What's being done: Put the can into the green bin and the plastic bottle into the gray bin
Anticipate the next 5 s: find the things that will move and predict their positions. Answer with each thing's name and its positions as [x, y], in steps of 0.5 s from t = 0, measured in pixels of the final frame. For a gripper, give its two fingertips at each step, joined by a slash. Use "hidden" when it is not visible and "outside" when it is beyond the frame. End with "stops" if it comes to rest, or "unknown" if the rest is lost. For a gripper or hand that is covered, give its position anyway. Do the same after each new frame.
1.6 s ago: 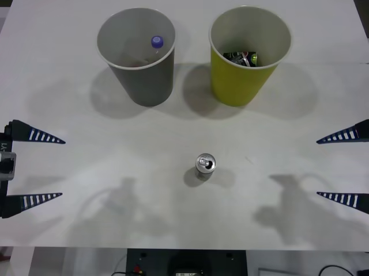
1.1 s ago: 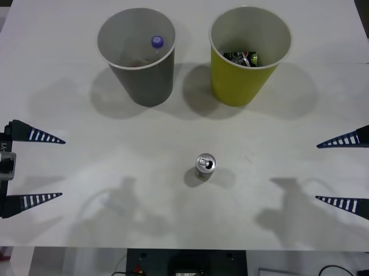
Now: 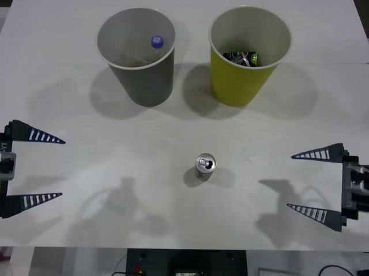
black soda can: [205, 167] [205, 167] [205, 167] [205, 167] [205, 167] [205, 167] [205, 167] [205, 167] [209, 168] [214, 164] [231, 154]
robot's right gripper: [291, 203]/[295, 159] [274, 201]/[277, 159] [253, 197]/[258, 159] [233, 189]/[240, 154] [218, 185]/[226, 151] [204, 183]/[213, 150] [193, 182]/[203, 149] [193, 175]/[200, 154] [194, 165]/[195, 163] [197, 162]/[198, 160] [221, 153]/[222, 151]

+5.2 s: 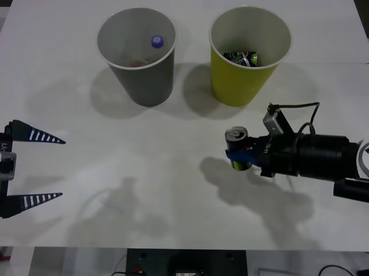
black soda can: [239, 148] [265, 137] [295, 108] [318, 77] [309, 43] [289, 37] [268, 31] [253, 48] [248, 68] stops
robot's right gripper: [227, 147]/[228, 146] [253, 136]/[254, 135] [284, 110]/[286, 109] [307, 73]/[309, 72] [296, 41]/[298, 40] [271, 24]/[273, 23] [255, 28]/[257, 27] [247, 30]/[262, 20] [244, 22]/[276, 1] [262, 20]/outside [277, 56]/[296, 16]

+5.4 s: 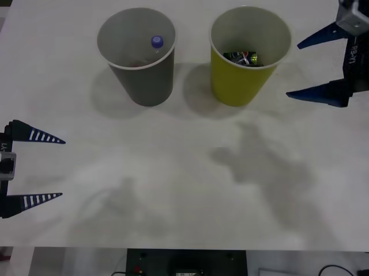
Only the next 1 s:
robot's right gripper: [291, 90]/[300, 46] [306, 135]/[307, 90] [318, 160]/[318, 113]

